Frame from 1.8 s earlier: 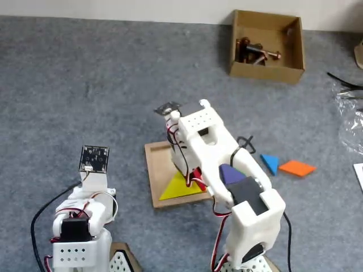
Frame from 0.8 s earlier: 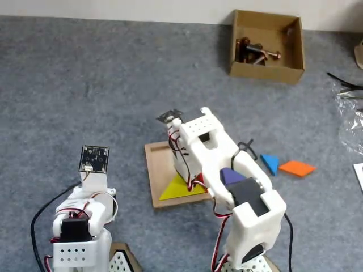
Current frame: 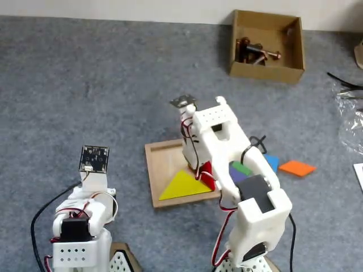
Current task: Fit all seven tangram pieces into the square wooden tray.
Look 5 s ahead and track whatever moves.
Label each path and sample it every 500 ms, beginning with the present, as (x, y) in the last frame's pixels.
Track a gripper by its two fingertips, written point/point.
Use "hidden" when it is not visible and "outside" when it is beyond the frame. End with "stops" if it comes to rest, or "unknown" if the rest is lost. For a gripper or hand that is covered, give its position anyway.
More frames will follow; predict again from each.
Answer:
red large triangle: (206, 168) (204, 167) (202, 166) stops
right gripper: (200, 165)/(209, 159) (199, 164)/(207, 159) (198, 163)/(205, 158) (199, 164)/(206, 159) (206, 166)/(213, 161) (218, 163)/(226, 159) (250, 164)/(258, 163) (281, 165)/(290, 166) (295, 174)/(305, 176) (296, 175)/(309, 177) (297, 172)/(311, 169)

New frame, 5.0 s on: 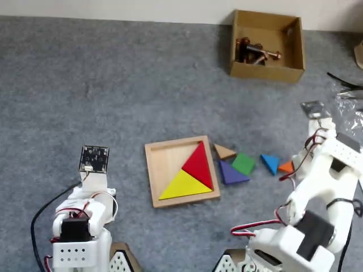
orange parallelogram: (297, 168) (297, 168) (297, 168) hidden (293, 172) (289, 172) (261, 172) (228, 173) (208, 171) (188, 168) (183, 174)
right gripper: (297, 172)/(311, 169) (293, 173)/(306, 162) (291, 176)/(305, 160) (290, 178)/(304, 162) (288, 178)/(299, 165) (284, 177)/(295, 166) (256, 176)/(267, 167) (222, 176)/(234, 168) (202, 173)/(214, 166) (182, 170)/(195, 164) (177, 175)/(190, 170)

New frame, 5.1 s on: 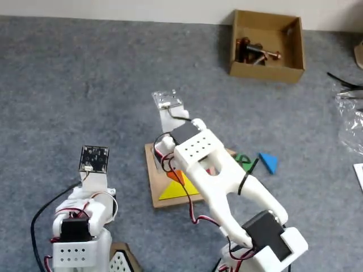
orange parallelogram: (183, 176) (183, 176) (179, 178) (177, 177) (170, 158) (166, 147) (172, 148) (174, 153) (175, 157) (174, 161) (173, 160)
right gripper: (176, 176)/(190, 172) (176, 178)/(189, 171) (175, 182)/(184, 172) (175, 183)/(180, 170) (169, 164)/(171, 151) (164, 154)/(167, 141) (171, 155)/(174, 142) (172, 157)/(175, 144) (173, 159)/(175, 146) (170, 164)/(172, 152) (170, 165)/(173, 153)

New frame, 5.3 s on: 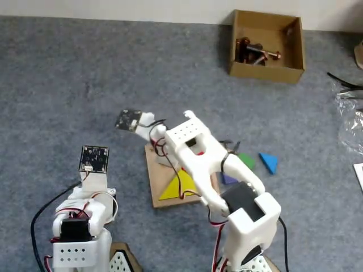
right gripper: (172, 163)/(176, 151) (179, 157)/(185, 147) (185, 152)/(193, 142) (210, 144)/(220, 137) (230, 147)/(242, 143) (238, 159)/(251, 157) (242, 163)/(255, 162) (242, 165)/(256, 164) (243, 169)/(257, 168) (245, 169)/(260, 170) (246, 168)/(262, 171)

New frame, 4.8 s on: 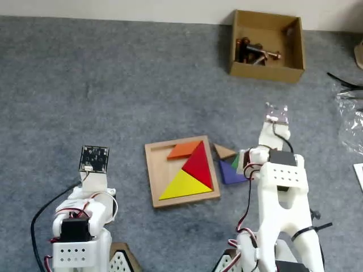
purple triangle: (231, 175) (231, 175) (231, 175) (231, 175) (231, 175) (231, 175) (231, 175) (228, 183) (227, 187) stops
green square: (244, 164) (244, 164) hidden hidden hidden hidden (244, 165) (246, 170) (247, 172) hidden hidden
right gripper: (246, 169)/(261, 172) (243, 167)/(260, 171) (232, 170)/(251, 173) (231, 170)/(251, 177) (234, 166)/(254, 176) (234, 162)/(254, 174) (234, 160)/(255, 172) (235, 168)/(258, 171) (236, 173)/(259, 169) stops

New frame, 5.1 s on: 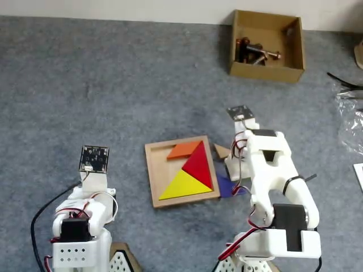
right gripper: (238, 174)/(259, 169) (240, 172)/(260, 168) (243, 175)/(262, 172) (242, 176)/(262, 173) (242, 177)/(261, 174) (242, 177)/(261, 174) (243, 176)/(262, 175) (239, 179)/(259, 177) (234, 178)/(253, 175) (225, 171)/(244, 166) (223, 165)/(242, 161)

